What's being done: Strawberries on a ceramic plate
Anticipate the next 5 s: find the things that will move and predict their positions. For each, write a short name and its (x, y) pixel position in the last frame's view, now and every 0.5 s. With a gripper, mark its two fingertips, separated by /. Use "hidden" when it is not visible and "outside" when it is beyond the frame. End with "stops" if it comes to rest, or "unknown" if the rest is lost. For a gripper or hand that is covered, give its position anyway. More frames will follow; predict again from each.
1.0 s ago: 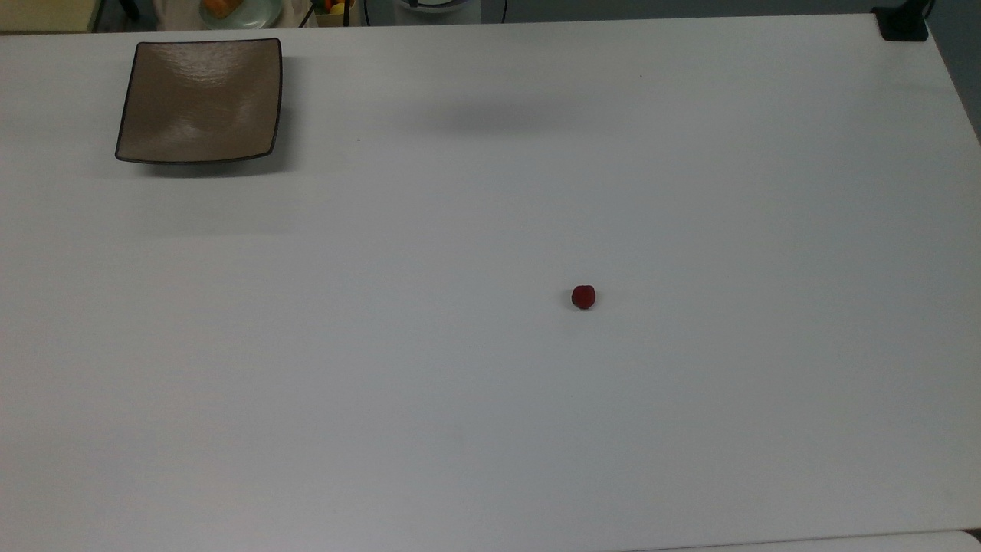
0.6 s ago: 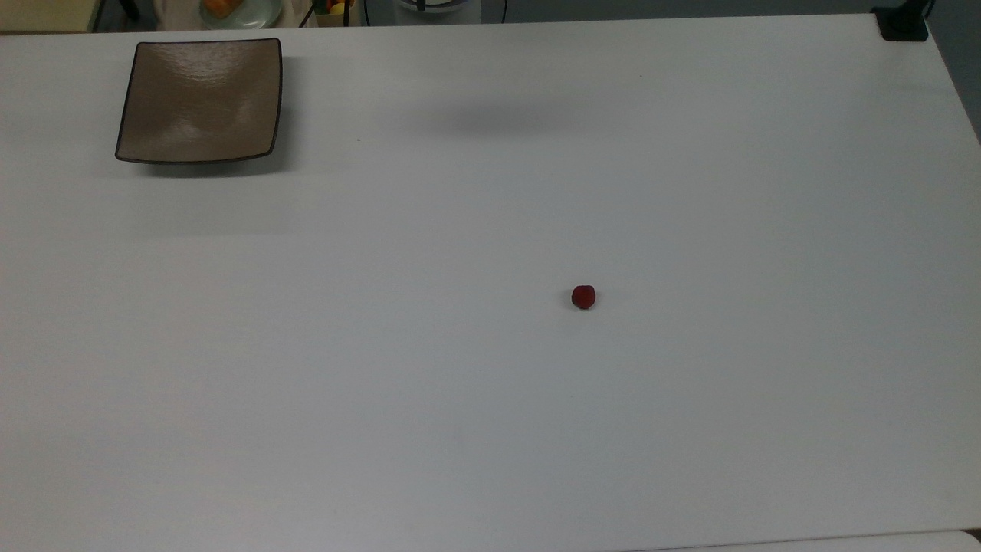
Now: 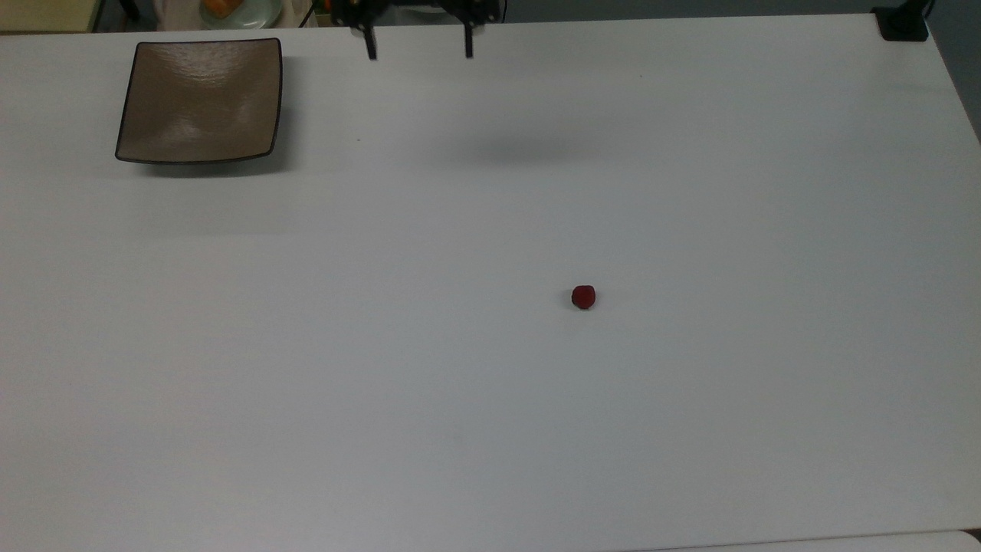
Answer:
red strawberry: (584, 296) (584, 296) (584, 296) (584, 296) (584, 296) (584, 296) (584, 296) (583, 294) (585, 280) (546, 210) (439, 101)
gripper: (378, 53)/(465, 52) (433, 127)/(515, 120) (486, 201)/(562, 190) (520, 257)/(591, 243) (550, 293)/(617, 277) (549, 303)/(612, 288) (560, 304)/(605, 293) (572, 303)/(594, 298) (579, 301)/(601, 296) (540, 219)/(566, 214) (409, 78)/(437, 77)

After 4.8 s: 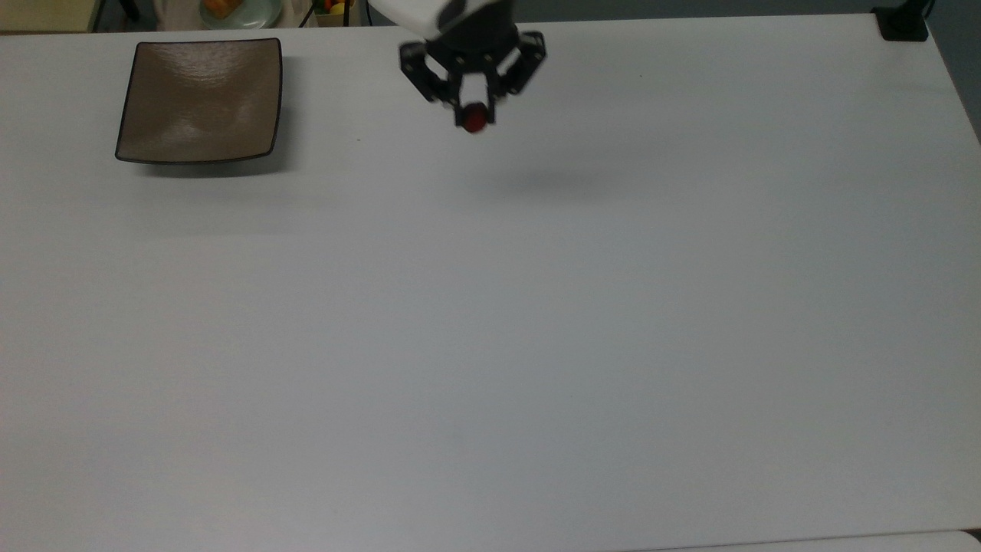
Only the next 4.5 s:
red strawberry: (475, 118) (358, 62) (255, 29) (207, 61) (206, 107) stops
gripper: (452, 112)/(480, 110) (324, 33)/(352, 29) (233, 24)/(259, 19) (192, 71)/(215, 68) (195, 111)/(216, 110) (192, 108)/(228, 106) (170, 97)/(236, 98) (199, 34)/(277, 49) (338, 9)/(422, 8) (404, 18)/(489, 11)

